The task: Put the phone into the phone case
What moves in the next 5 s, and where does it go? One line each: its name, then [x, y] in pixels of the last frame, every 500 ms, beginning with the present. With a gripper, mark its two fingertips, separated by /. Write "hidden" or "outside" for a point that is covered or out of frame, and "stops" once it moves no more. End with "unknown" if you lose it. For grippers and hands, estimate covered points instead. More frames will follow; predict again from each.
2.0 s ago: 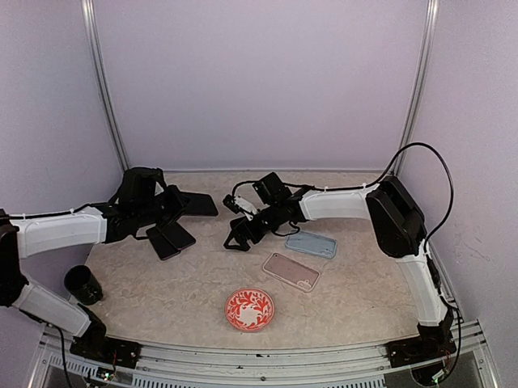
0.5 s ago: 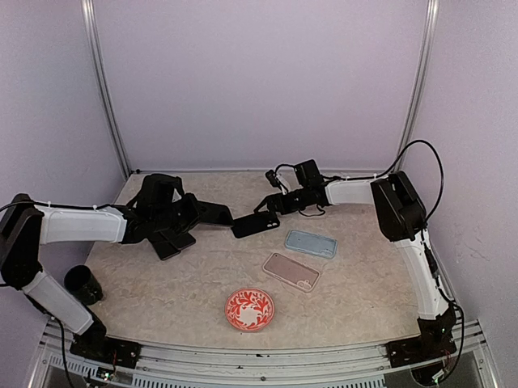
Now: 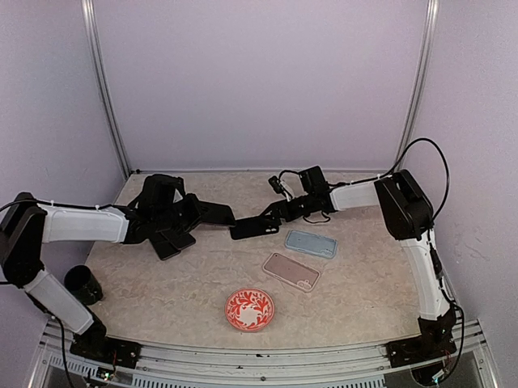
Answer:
black phone: [211, 213] [226, 212] [243, 218] [250, 222] [251, 222] [251, 224] [251, 225] stops
robot's left gripper: [209, 211]/[210, 210] [221, 215]/[222, 214] [241, 209]/[242, 208] [248, 217]/[249, 216] [245, 218]/[246, 218] [245, 220]/[246, 219] [247, 222]/[248, 221] [245, 224]/[246, 223] stops
robot's right gripper: [259, 220]/[272, 216] [259, 226]/[274, 225] [264, 218]/[282, 221] [263, 222]/[282, 228] [260, 220]/[278, 226] [257, 225]/[275, 231] [256, 227]/[274, 233] stops

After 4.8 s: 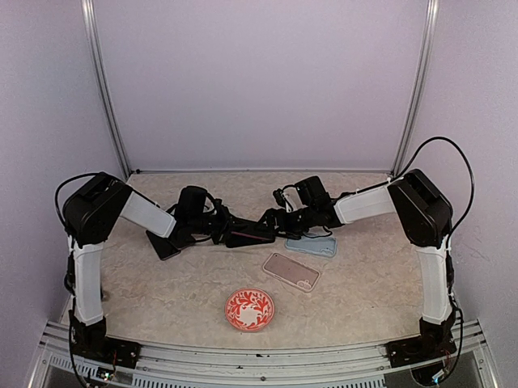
black phone: [250, 229] [250, 229] [249, 231] [250, 231] [251, 221] [253, 218] [252, 216] [252, 214] [251, 212] stops
black phone case: [249, 236] [249, 236] [248, 238] [248, 239] [251, 230] [253, 227] [254, 225] [254, 222] [253, 219] [250, 215] [250, 214]
robot's left gripper: [246, 228]/[247, 226] [246, 228]/[247, 226] [243, 229]/[244, 228] [244, 230]/[244, 229] [245, 219]/[245, 217] [248, 217]/[248, 216] [249, 215]/[249, 214] [249, 212]/[249, 211] [248, 212]/[248, 209] [241, 208]/[242, 203] [232, 205]/[233, 199]
robot's right gripper: [254, 230]/[273, 235] [254, 229]/[273, 235] [256, 219]/[274, 226] [261, 216]/[279, 222] [262, 221]/[277, 228] [259, 218]/[268, 225] [260, 218]/[266, 223] [262, 217]/[265, 220] [261, 214]/[263, 218] [259, 212]/[259, 213] [259, 213]/[259, 214]

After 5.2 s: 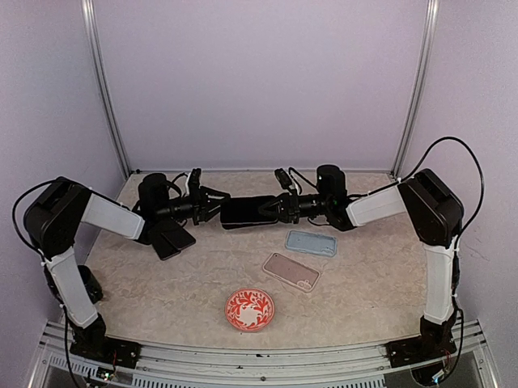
black phone: [249, 210] [250, 212] [252, 215] [254, 222] [255, 221] [255, 218] [257, 215] stops
black phone case: [250, 213] [251, 214] [253, 218] [255, 224] [255, 224] [256, 221] [257, 217] stops
robot's left gripper: [227, 202]/[228, 196] [218, 197]/[220, 192] [229, 204]/[230, 200] [235, 209]/[236, 204] [232, 213]/[235, 204] [233, 213]/[235, 205] [237, 216]/[237, 208] [236, 216]/[236, 211] [237, 215]/[236, 212] [236, 211]/[237, 210] [236, 209]/[236, 208]
robot's right gripper: [259, 212]/[259, 213] [261, 213]/[261, 215] [264, 216]/[264, 217] [265, 222]/[265, 222] [266, 219]/[266, 219] [267, 217]/[267, 217] [268, 214]/[268, 214] stops

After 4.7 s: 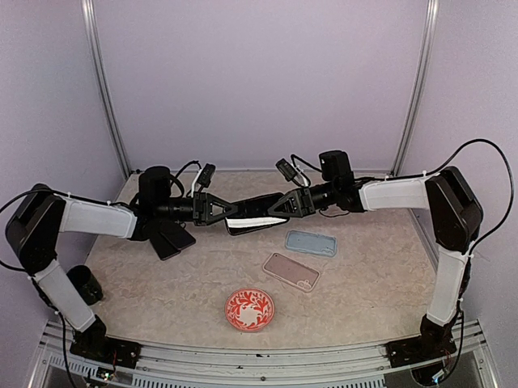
black phone: [256, 213] [257, 212] [257, 208] [257, 201] [258, 199] [259, 200] [260, 202] [259, 205] [259, 208] [258, 210] [254, 213]
black phone case: [257, 214] [257, 213] [257, 208] [257, 201] [258, 199] [259, 200] [260, 202] [259, 205] [259, 208] [258, 210] [254, 213]
robot's left gripper: [235, 210]/[236, 209] [235, 208]/[236, 207] [233, 210]/[236, 205] [235, 214]/[238, 209] [236, 213]/[237, 212] [235, 214]/[237, 210] [225, 200]/[228, 196] [230, 198]/[231, 196] [233, 204]/[234, 202] [232, 203]/[232, 203] [228, 206]/[228, 205]
robot's right gripper: [269, 212]/[268, 212] [269, 212]/[268, 212] [268, 209]/[268, 209] [270, 201]/[269, 201] [271, 199]/[271, 199] [272, 200]/[272, 199] [272, 203]/[272, 203] [271, 211]/[270, 210] stops

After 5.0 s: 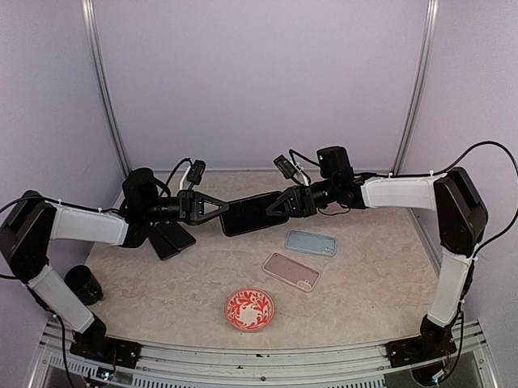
black phone: [253, 213] [256, 213] [264, 213] [265, 210] [262, 200] [259, 194] [257, 197] [257, 194] [258, 188] [259, 190] [261, 195]
black phone case: [253, 213] [256, 213] [264, 213] [265, 210] [262, 200] [259, 194] [257, 197] [257, 194] [258, 188] [259, 190] [261, 195]
robot's left gripper: [228, 206]/[227, 205] [225, 203]/[224, 201] [209, 183]/[206, 180] [210, 187]/[212, 179] [222, 198]/[231, 193] [233, 198]/[242, 194] [240, 204]/[246, 200] [241, 204]/[247, 200] [241, 205]/[242, 203] [239, 205]/[242, 202] [211, 185]/[228, 185]
robot's right gripper: [269, 212]/[268, 212] [268, 211]/[268, 210] [278, 213]/[277, 213] [277, 210]/[277, 210] [275, 200]/[275, 200] [269, 195]/[269, 196] [269, 198]/[269, 198] [270, 192]/[270, 192] [272, 191]/[272, 191] [271, 191]/[271, 190] [274, 195]/[275, 195]

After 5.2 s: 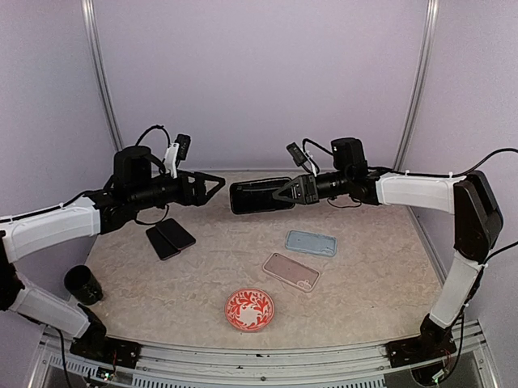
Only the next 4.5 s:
black phone: [262, 196] [264, 200] [265, 202] [262, 206] [257, 212] [253, 216] stops
black phone case: [262, 196] [264, 200] [265, 202] [262, 206] [257, 212] [253, 216] stops
robot's left gripper: [202, 178]/[223, 182] [191, 179]/[216, 191] [218, 180]/[238, 214] [241, 197]/[253, 234] [246, 197]/[256, 234] [252, 196]/[262, 233] [254, 198]/[263, 235] [254, 201]/[261, 231] [254, 202]/[262, 231] [253, 206]/[261, 234]
robot's right gripper: [275, 195]/[275, 195] [276, 199]/[277, 200] [277, 198]/[277, 199] [273, 203]/[273, 203] [267, 211]/[267, 211] [261, 217]/[262, 217] [259, 217]/[260, 216] [258, 216]/[259, 216] [258, 216]/[259, 216] [260, 210]/[263, 211]

